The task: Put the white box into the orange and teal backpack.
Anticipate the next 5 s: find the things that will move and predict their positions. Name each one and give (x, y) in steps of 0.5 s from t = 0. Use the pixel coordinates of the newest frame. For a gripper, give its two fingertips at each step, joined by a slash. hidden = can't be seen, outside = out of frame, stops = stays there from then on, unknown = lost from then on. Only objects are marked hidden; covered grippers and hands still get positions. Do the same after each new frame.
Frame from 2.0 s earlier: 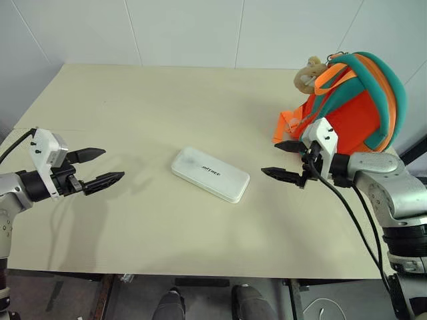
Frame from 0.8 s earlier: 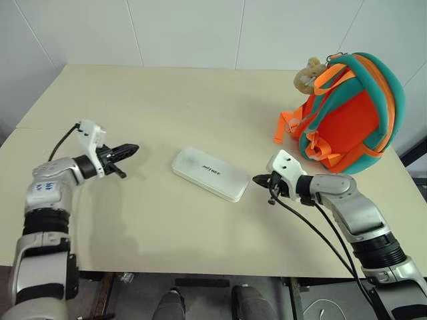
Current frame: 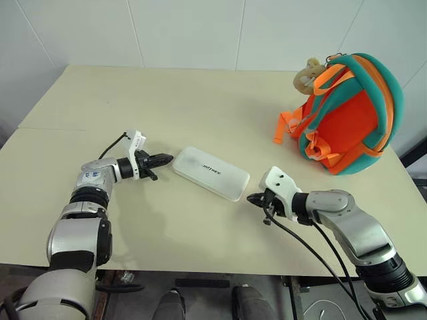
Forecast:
white box: (210, 174) (220, 173) (223, 175) (223, 175) (222, 177) (220, 183) (221, 195) (220, 203) stops
left gripper: (173, 157)/(173, 159) (181, 165)/(181, 167) (181, 167)/(181, 169) (182, 165)/(182, 167) (183, 166)/(183, 168) (181, 177)/(181, 179) (178, 194)/(178, 196) (176, 197)/(176, 199) (169, 184)/(171, 187) (160, 183)/(164, 185) (158, 197)/(163, 197)
right gripper: (247, 197)/(246, 199) (234, 193)/(234, 195) (244, 191)/(244, 192) (257, 184)/(256, 186) (260, 184)/(259, 186) (260, 188)/(260, 190) (263, 193)/(263, 195) (265, 202)/(265, 203) (271, 200)/(270, 205) (278, 187)/(274, 202) (276, 177)/(269, 205)

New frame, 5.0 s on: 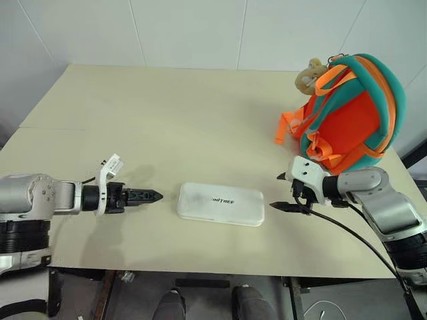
white box: (220, 203) (220, 203) (219, 203) (212, 202) (213, 198) (212, 196) (206, 178) (200, 173) (173, 151) (135, 115) (117, 101)
orange and teal backpack: (350, 115) (350, 115) (350, 115) (350, 115) (350, 115) (350, 115) (350, 115) (351, 111) (331, 108) (299, 105) (258, 121)
tan plush hamster keychain: (310, 77) (310, 77) (310, 77) (310, 77) (310, 77) (310, 77) (310, 77) (311, 74) (289, 73) (252, 75) (197, 109)
left gripper: (158, 197)/(163, 197) (170, 191)/(176, 178) (179, 194)/(185, 181) (185, 198)/(193, 186) (185, 195)/(192, 189) (183, 194)/(191, 190) (179, 177)/(186, 173) (173, 173)/(179, 169) (148, 155)/(154, 149) (113, 123)/(116, 116) (95, 110)/(98, 103)
right gripper: (276, 177)/(269, 205) (273, 180)/(266, 207) (268, 181)/(261, 207) (261, 180)/(255, 206) (265, 176)/(258, 202) (282, 158)/(266, 178) (307, 128)/(287, 139) (319, 105)/(299, 110) (293, 92)/(281, 94) (250, 83)/(244, 84) (213, 120)/(209, 122)

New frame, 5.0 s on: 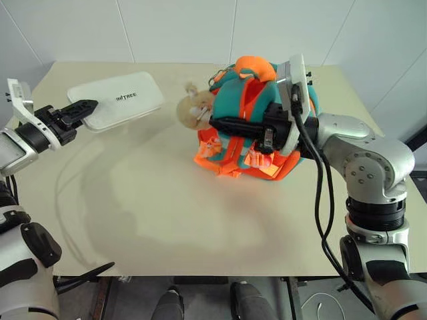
white box: (117, 101) (122, 104) (118, 107) (126, 109) (144, 123) (184, 131) (229, 133) hidden hidden hidden hidden
orange and teal backpack: (258, 121) (240, 140) (247, 147) (250, 147) (250, 145) (250, 143) stops
tan plush hamster keychain: (197, 109) (183, 140) (193, 155) (196, 155) (195, 154) (193, 151) (190, 145) stops
left gripper: (95, 110)/(98, 103) (99, 112)/(103, 105) (88, 111)/(95, 111) (84, 107)/(97, 118) (103, 115)/(113, 131) (151, 115)/(153, 133) (200, 118)/(200, 136) (207, 113)/(204, 138) (201, 117)/(200, 132) (195, 121)/(196, 126) (201, 127)/(203, 134)
right gripper: (213, 120)/(209, 122) (217, 164)/(212, 166) (232, 182)/(228, 185) (235, 180)/(231, 183) (235, 177)/(231, 180) (234, 175)/(230, 177) (230, 173)/(226, 175) (228, 172)/(224, 175) (226, 172)/(222, 174) stops

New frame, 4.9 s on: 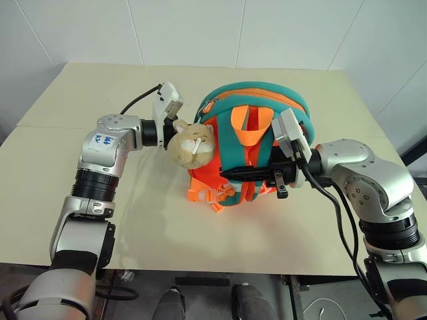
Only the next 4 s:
tan plush hamster keychain: (191, 145) (194, 145) (201, 144) (203, 143) (193, 144) (180, 153) (166, 162) (167, 161) (173, 161)
left gripper: (209, 129)/(209, 132) (169, 118)/(179, 141) (177, 118)/(193, 146) (198, 125)/(209, 141) (187, 133)/(191, 136) (175, 143)/(178, 145) (164, 153)/(166, 155) (168, 153)/(170, 155) (147, 143)/(160, 160)
right gripper: (223, 171)/(220, 174) (224, 173)/(220, 175) (226, 172)/(222, 174) (227, 174)/(223, 177) (230, 175)/(225, 178) (230, 175)/(226, 178) (231, 175)/(227, 178) (234, 175)/(230, 178) (275, 165)/(270, 191)

